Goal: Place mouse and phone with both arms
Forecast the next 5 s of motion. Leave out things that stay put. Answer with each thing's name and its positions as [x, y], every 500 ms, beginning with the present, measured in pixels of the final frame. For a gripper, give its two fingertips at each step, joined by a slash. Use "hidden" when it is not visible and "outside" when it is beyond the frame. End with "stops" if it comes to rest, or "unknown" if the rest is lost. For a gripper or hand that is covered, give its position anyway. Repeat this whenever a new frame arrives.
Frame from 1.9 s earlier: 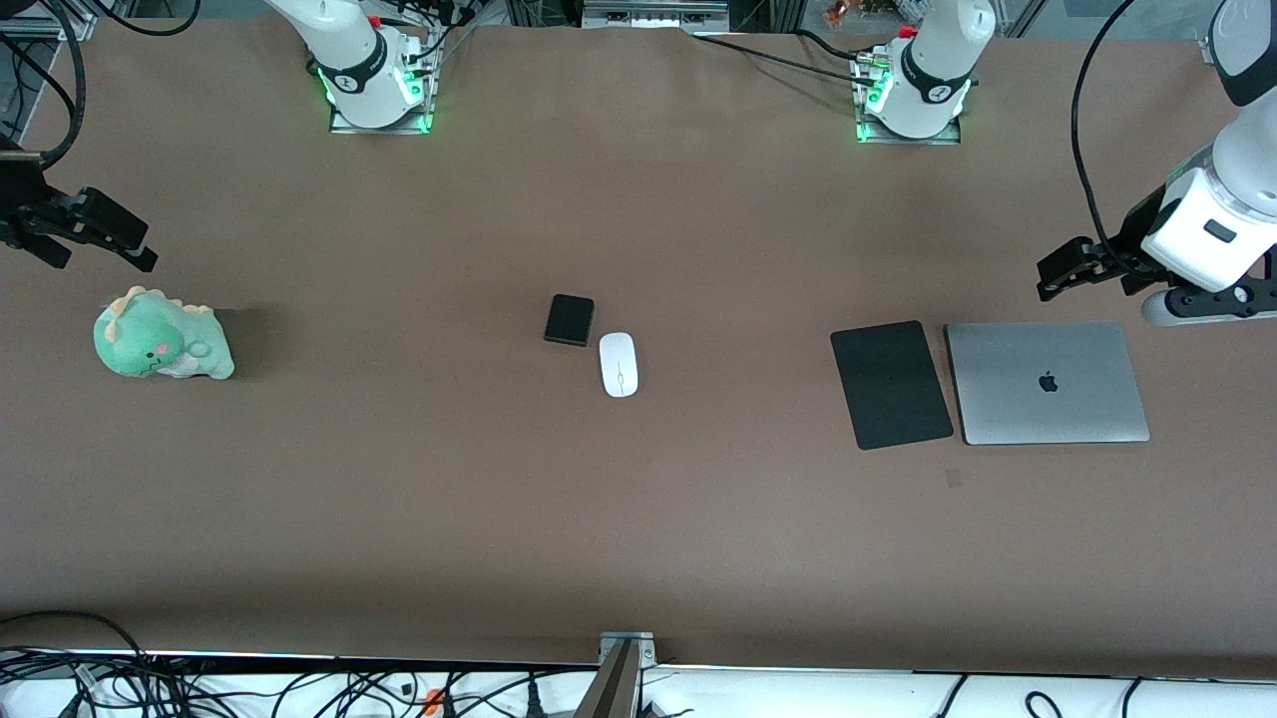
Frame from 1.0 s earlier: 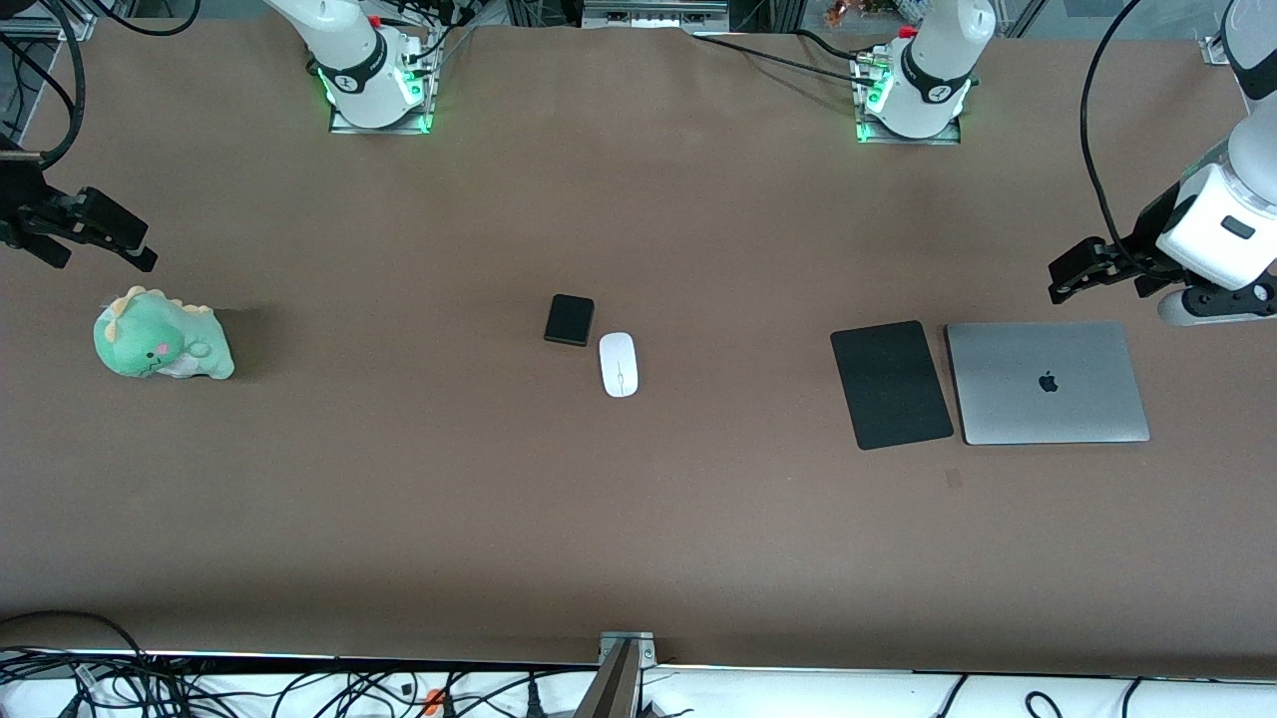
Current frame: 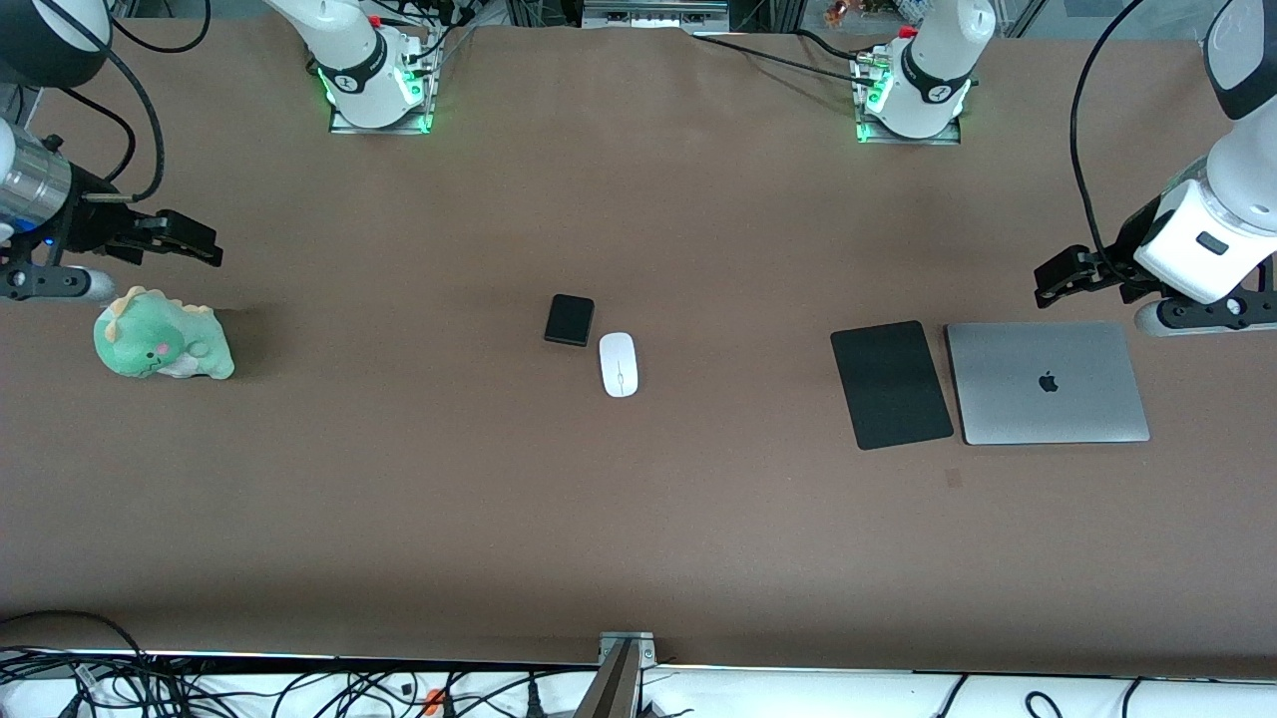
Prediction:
robot's left gripper: [1040, 300]/[1119, 295] [1024, 294]/[1102, 290] [1022, 294]/[1101, 290] [944, 280]/[1015, 278] [794, 335]/[855, 325] [658, 343]/[712, 330] [608, 339]/[661, 332] [598, 348]/[650, 348] [588, 343]/[639, 344] stops
robot's right gripper: [144, 258]/[216, 259] [156, 262]/[227, 263] [169, 264]/[238, 264] [219, 275]/[286, 277] [246, 286]/[311, 289] [253, 293]/[318, 296] [254, 291]/[318, 298] [254, 291]/[318, 298] [254, 291]/[318, 299] [259, 301]/[323, 308] [266, 301]/[329, 308]

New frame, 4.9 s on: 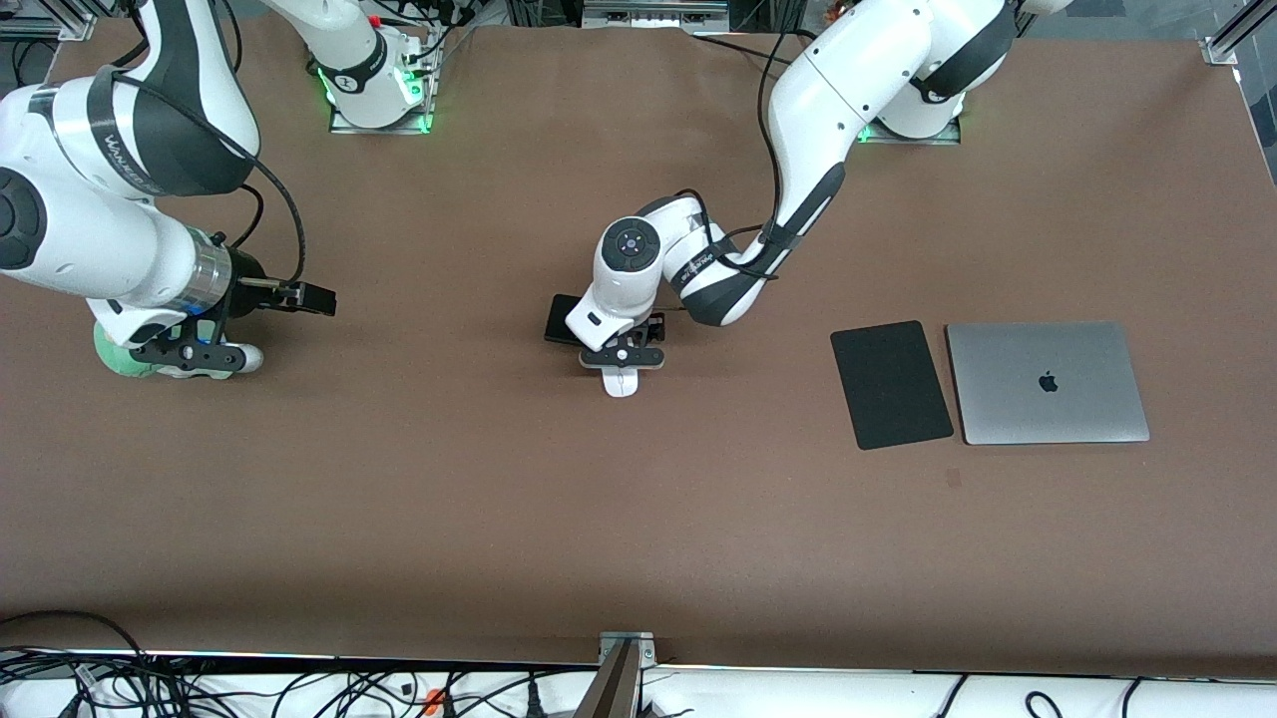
white computer mouse: [619, 365] [619, 365] [620, 369] [664, 383] [735, 403] [806, 422] [854, 419] [895, 409] stops
robot's left gripper: [590, 339]/[640, 340] [598, 344]/[633, 344] [601, 346]/[633, 347] [614, 367]/[646, 368] [671, 394]/[705, 395] [783, 404]/[817, 403] [870, 396]/[904, 398] [885, 384]/[919, 387] [876, 381]/[926, 384] [895, 407]/[951, 409] [918, 393]/[986, 396]
robot's right gripper: [266, 301]/[329, 308] [266, 300]/[329, 306] [268, 297]/[331, 305] [300, 290]/[364, 300] [354, 289]/[417, 305] [444, 302]/[503, 322] [508, 320]/[563, 336] [540, 315]/[593, 325] stops

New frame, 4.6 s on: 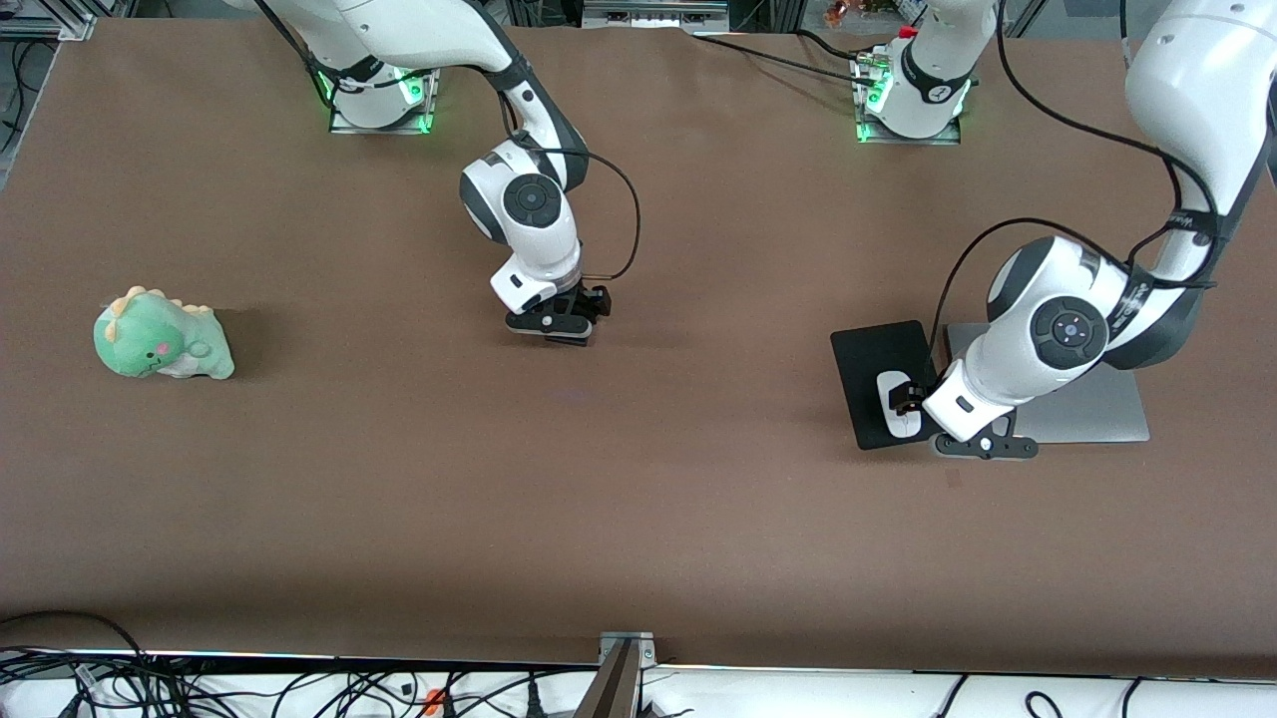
small black phone: [569, 319] [556, 326] [543, 332] [529, 339] [404, 353] [320, 360] [307, 358] [294, 355] stops
robot's left gripper: [900, 408]/[959, 411] [919, 384]/[989, 387] [936, 322]/[1015, 317] [1020, 302]/[1102, 297] [1039, 292]/[1116, 289] [1042, 296]/[1120, 293] [1045, 298]/[1123, 294] [1054, 298]/[1134, 295] stops
robot's right gripper: [543, 315]/[592, 319] [544, 319]/[593, 322] [546, 322]/[587, 322] [493, 338]/[538, 334] [371, 364]/[418, 361] [294, 353]/[339, 352] [260, 349]/[303, 349] [269, 357]/[312, 357] [269, 363]/[321, 362] [255, 363]/[308, 360] [204, 322]/[261, 317]

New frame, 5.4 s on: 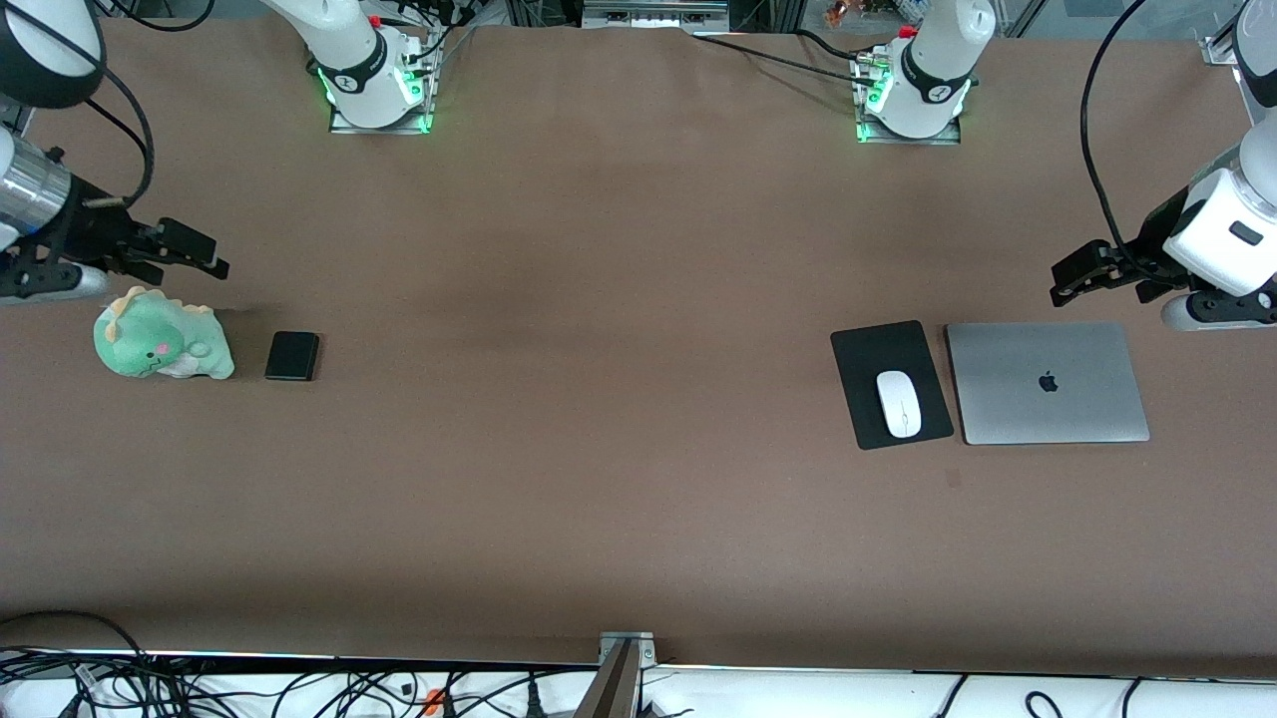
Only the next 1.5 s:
robot's right gripper: [164, 280]/[224, 274] [146, 267]/[209, 264] [103, 243]/[175, 242] [67, 223]/[145, 223]

